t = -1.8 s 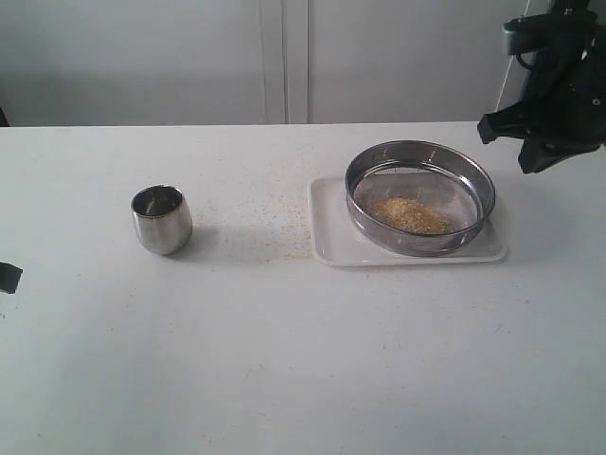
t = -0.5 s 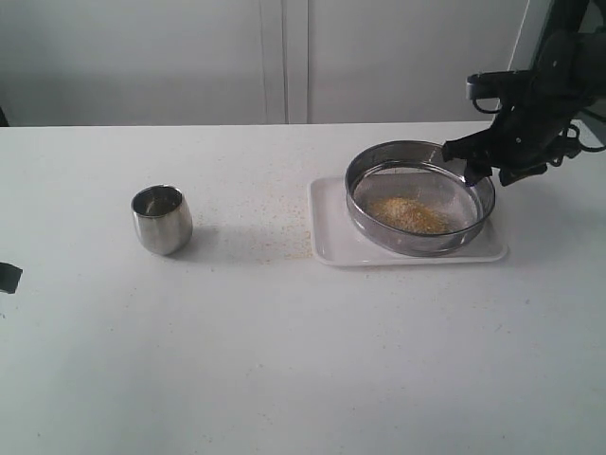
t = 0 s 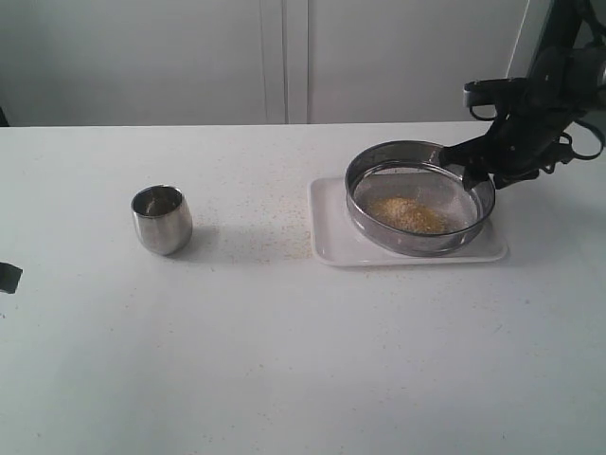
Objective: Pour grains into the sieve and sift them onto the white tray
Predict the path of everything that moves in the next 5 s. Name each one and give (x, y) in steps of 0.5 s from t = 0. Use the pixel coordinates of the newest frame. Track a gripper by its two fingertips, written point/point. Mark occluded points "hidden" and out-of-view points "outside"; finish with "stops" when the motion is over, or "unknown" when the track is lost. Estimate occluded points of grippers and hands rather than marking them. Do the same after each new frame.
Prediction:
round metal sieve: (419, 197) (419, 197) (417, 197) (422, 199) (426, 201) (420, 201) (419, 191) (421, 184) (425, 183) (425, 181) (428, 188)
robot's right gripper: (466, 186)/(498, 186) (464, 192)/(495, 192) (475, 201)/(482, 201) (478, 198)/(482, 198) (489, 198)/(493, 198) (477, 195)/(481, 195) (478, 179)/(481, 179) (478, 177)/(481, 177) (484, 177)/(488, 177) (482, 174)/(486, 173) (488, 177)/(492, 176)

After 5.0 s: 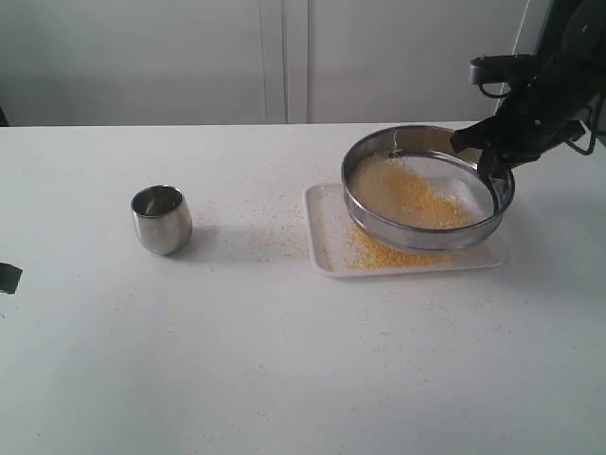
round metal sieve: (428, 188) (428, 172) (426, 199) (430, 181) (412, 181) (411, 185) (410, 187) (421, 191) (421, 195) (415, 190) (418, 187)
robot's right gripper: (488, 177)/(492, 176) (473, 173)/(476, 173) (465, 181)/(468, 181) (489, 177)/(492, 176) (478, 173)/(481, 174) (467, 174)/(471, 175) (469, 181)/(472, 181) (469, 177)/(472, 176) (476, 174)/(480, 174) (469, 196)/(471, 195) (458, 180)/(461, 180)

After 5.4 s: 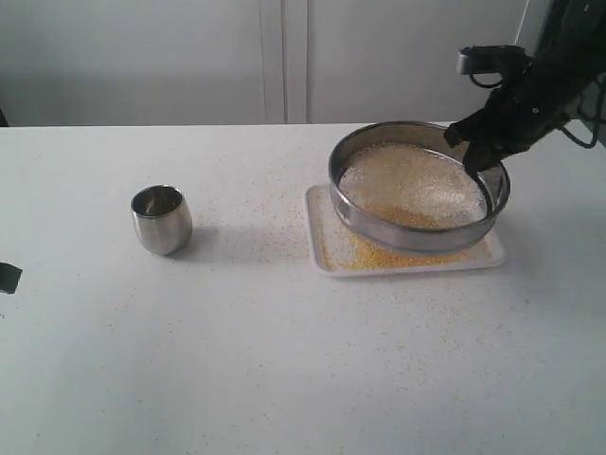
round metal sieve: (419, 187) (431, 177) (422, 181) (426, 174) (436, 161) (442, 152) (444, 152) (438, 171) (424, 183) (418, 177) (414, 172)
robot's right gripper: (463, 172)/(466, 171) (467, 169)/(470, 168) (482, 164)/(485, 164) (492, 174)/(496, 174) (490, 141)/(493, 140) (503, 123)/(507, 122) (478, 140)/(482, 140) (512, 126)/(516, 126) (475, 162)/(479, 161) (468, 171)/(471, 171) (483, 177)/(486, 176)

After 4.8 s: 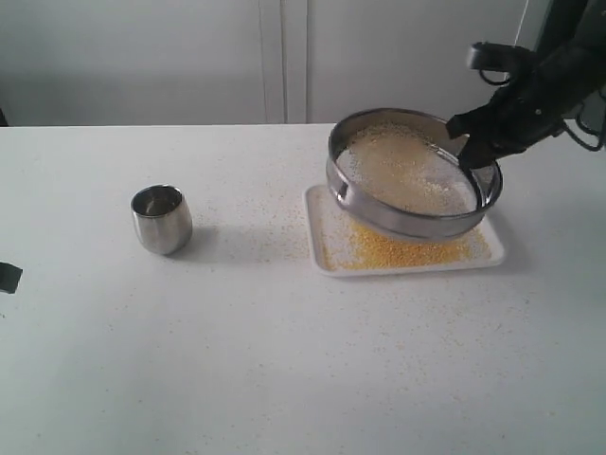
round metal sieve: (415, 173) (414, 170) (408, 165) (406, 173) (405, 184) (404, 195) (405, 178) (412, 196) (404, 203) (395, 201) (394, 180)
robot's right gripper: (459, 168)/(462, 167) (488, 165)/(492, 165) (465, 179)/(468, 178) (459, 165)/(462, 165) (461, 171)/(465, 171) (452, 169)/(455, 168) (467, 169)/(470, 169) (459, 180)/(462, 179) (462, 186)/(465, 186) (443, 172)/(446, 171) (447, 164)/(450, 163)

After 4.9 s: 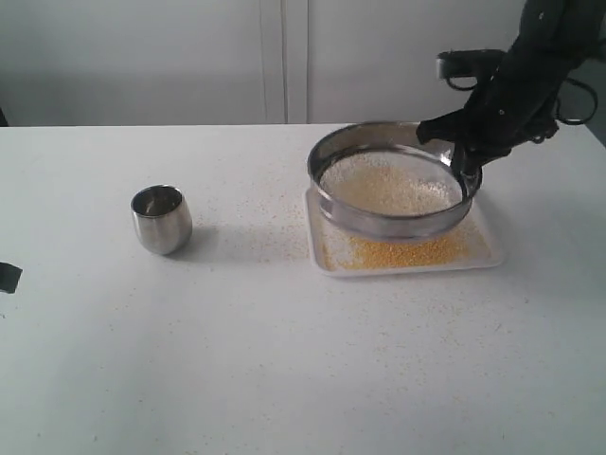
round metal sieve: (395, 180) (392, 181) (399, 182) (406, 183) (413, 184) (360, 259) (288, 305) (251, 328) (241, 324) (229, 326) (224, 332)
robot's right gripper: (457, 167)/(460, 167) (441, 149)/(444, 148) (467, 84)/(470, 82) (477, 93)/(481, 91) (473, 148)/(477, 147) (406, 198)/(409, 196) (340, 238)/(343, 236) (310, 266)/(312, 265) (299, 270)/(302, 268) (284, 282)/(287, 280) (284, 285)/(287, 284)

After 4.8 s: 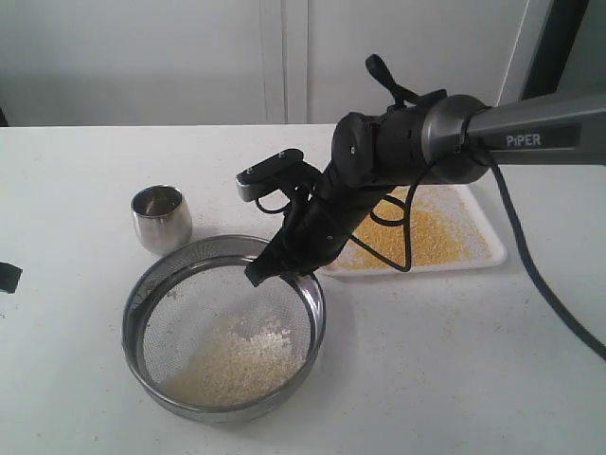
round metal sieve: (223, 328) (226, 339) (227, 345) stops
robot's right gripper: (282, 275)/(285, 273) (285, 291)/(288, 289) (271, 288)/(296, 273) (270, 277)/(295, 261) (368, 266)/(368, 266) (465, 220)/(465, 220) (552, 203)/(552, 203) (590, 181)/(590, 181) outside outside outside

